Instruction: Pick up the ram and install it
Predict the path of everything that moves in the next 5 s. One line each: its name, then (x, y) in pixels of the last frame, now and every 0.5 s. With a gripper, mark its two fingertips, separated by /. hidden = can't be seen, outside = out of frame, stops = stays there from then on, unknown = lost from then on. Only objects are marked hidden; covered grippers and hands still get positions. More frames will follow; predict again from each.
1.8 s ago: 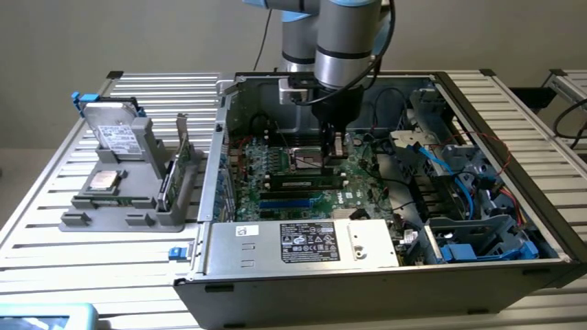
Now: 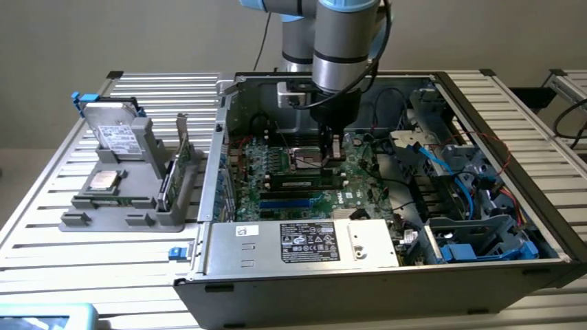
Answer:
gripper: (325, 176)/(325, 176) (325, 176)/(325, 176) (325, 177)/(325, 177) (325, 177)/(325, 177) (324, 174)/(324, 174) (316, 174)/(316, 174) (308, 174)/(308, 174) (302, 174)/(302, 175) (298, 175)/(298, 175) stops

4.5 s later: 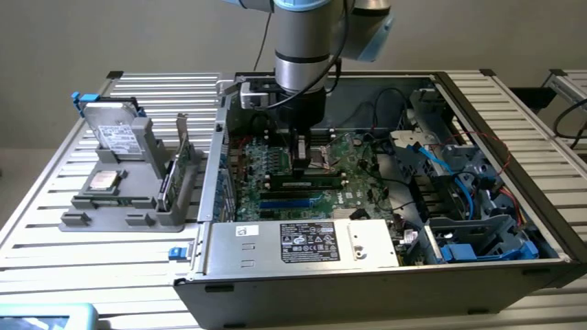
gripper: (297, 177)/(297, 177) (297, 178)/(297, 178) (296, 178)/(296, 179) (296, 178)/(296, 179) (297, 179)/(297, 179) (297, 176)/(297, 176) (300, 172)/(300, 172) (303, 169)/(303, 170) (307, 169)/(307, 169) stops

